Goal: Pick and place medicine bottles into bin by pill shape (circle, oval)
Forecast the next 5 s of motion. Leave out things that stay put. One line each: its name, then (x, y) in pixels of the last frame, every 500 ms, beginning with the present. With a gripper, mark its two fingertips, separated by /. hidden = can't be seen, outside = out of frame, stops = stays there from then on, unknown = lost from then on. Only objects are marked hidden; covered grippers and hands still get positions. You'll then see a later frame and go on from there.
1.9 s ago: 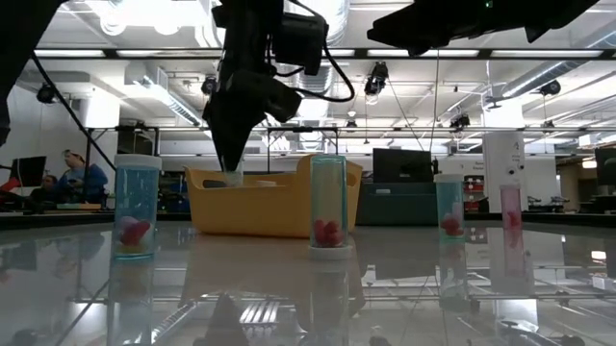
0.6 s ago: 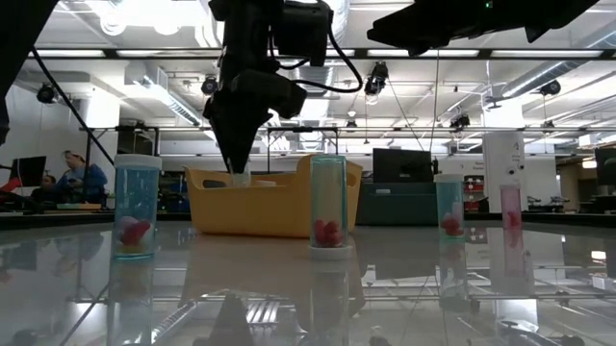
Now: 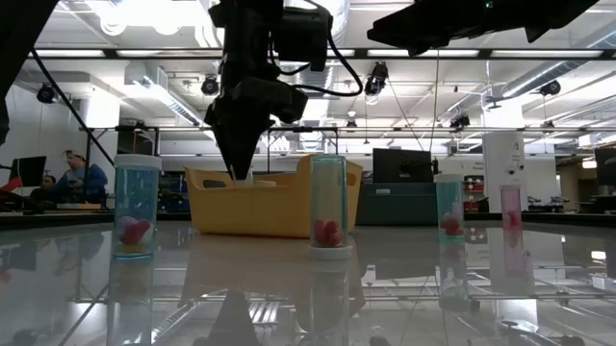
robot's left gripper: (235, 178)/(238, 178) (234, 178)/(239, 178) (239, 159)/(244, 157) (306, 94)/(306, 86) (311, 77)/(307, 71) (267, 29)/(261, 24) (233, 35)/(230, 32) (205, 46)/(202, 40) (200, 37)/(196, 33) stops
robot's right gripper: (372, 27)/(366, 35) (372, 27)/(366, 35) (372, 27)/(366, 35) (371, 28)/(366, 35) (372, 40)/(367, 47) (365, 58)/(363, 70) (327, 73)/(333, 84) (293, 104)/(301, 108) (282, 139)/(297, 142) (268, 178)/(289, 179) (268, 193)/(289, 193)

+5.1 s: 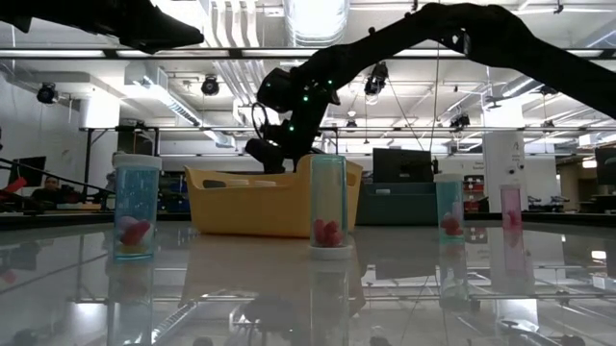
white medicine bottle: hidden hidden hidden hidden hidden (290, 129) (317, 115) (360, 113) (388, 108) (390, 90) (391, 89)
robot's left gripper: (201, 36)/(197, 33) (201, 36)/(197, 33) (201, 36)/(198, 33) (201, 37)/(198, 34) (201, 37)/(198, 33) (204, 38)/(201, 35) (207, 39)/(204, 36) (222, 43)/(221, 35) (257, 57)/(256, 46) (231, 60)/(229, 50) (211, 60)/(207, 51)
robot's right gripper: (268, 195)/(288, 195) (267, 200)/(287, 200) (267, 198)/(283, 199) (270, 199)/(280, 199) (271, 172)/(280, 172) (277, 125)/(285, 128) (309, 100)/(315, 105) (355, 95)/(358, 101) (383, 83)/(381, 91) (393, 77)/(390, 85) (387, 48)/(384, 54)

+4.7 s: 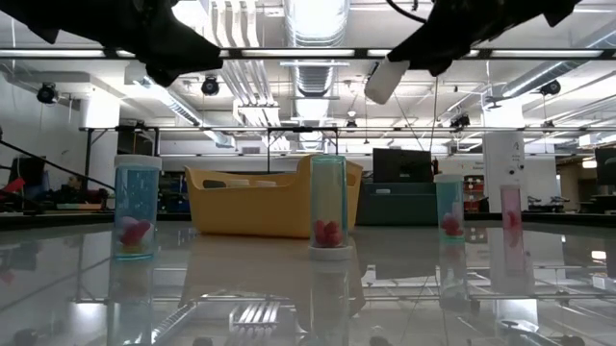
white medicine bottle: (387, 80) (394, 95) (400, 110) (413, 130) (418, 166) (415, 189) (418, 201) stops
robot's left gripper: (220, 61)/(218, 51) (206, 53)/(203, 44) (198, 51)/(195, 42) (195, 47)/(192, 38) (190, 40)/(188, 31) (191, 42)/(189, 33) (191, 39)/(190, 29) (194, 44)/(193, 34) (204, 47)/(204, 35) (218, 88)/(221, 75) (181, 108)/(185, 92)
robot's right gripper: (387, 58)/(384, 66) (390, 50)/(389, 57) (397, 91)/(399, 96) (405, 117)/(410, 121) (408, 156)/(415, 158) (405, 182)/(414, 182) (403, 191)/(415, 190) (392, 139)/(403, 141) (376, 89)/(377, 96) (377, 78)/(375, 84) (377, 77)/(375, 83)

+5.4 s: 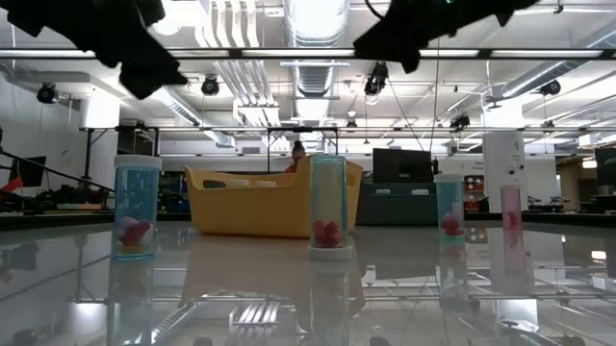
robot's left gripper: (184, 79)/(177, 66) (184, 46)/(174, 38) (167, 43)/(157, 36) (154, 34)/(144, 26) (149, 26)/(138, 18) (149, 26)/(139, 18) (149, 25)/(139, 18) (150, 21)/(139, 13) stops
robot's right gripper: (352, 47)/(353, 56) (299, 76)/(302, 79) (260, 100)/(267, 105) (225, 138)/(238, 142) (209, 168)/(223, 170) (211, 174)/(225, 175) (214, 182)/(229, 182) (217, 191)/(233, 190) (215, 191)/(231, 191) stops

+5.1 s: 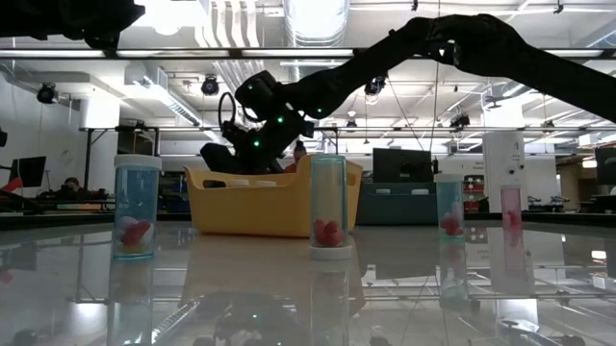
amber pill bottle: hidden hidden hidden (218, 115) (227, 111) (266, 109) (294, 103) (295, 124) (287, 162) hidden hidden
robot's right gripper: (212, 193)/(228, 194) (214, 193)/(224, 194) (215, 180)/(223, 180) (211, 102)/(219, 105) (217, 100)/(225, 104) (256, 87)/(262, 93) (288, 72)/(293, 82) (293, 95)/(300, 103) (272, 141)/(280, 144) (278, 175)/(286, 174) (276, 185)/(288, 184)

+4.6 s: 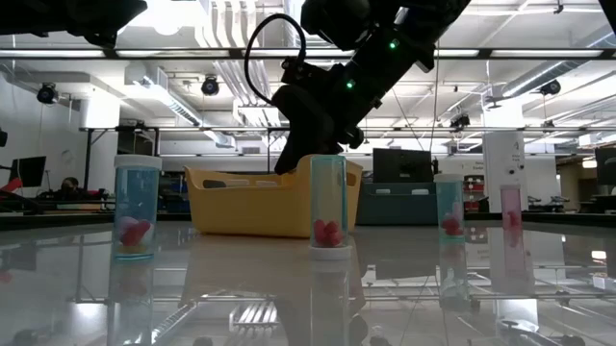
robot's left gripper: (152, 14)/(143, 7) (152, 13)/(143, 7) (156, 23)/(147, 13) (172, 31)/(163, 15) (215, 15)/outside (276, 7)/outside outside (26, 23)/(36, 19) (122, 91)/(138, 86) (122, 133)/(164, 122) (125, 174)/(167, 166)
robot's right gripper: (276, 174)/(285, 173) (276, 184)/(289, 183) (286, 127)/(294, 127) (313, 56)/(315, 60) (354, 3)/(351, 9) (386, 14)/(381, 20) (413, 3)/(405, 12) (407, 14)/(399, 23) (405, 20)/(397, 30) stops

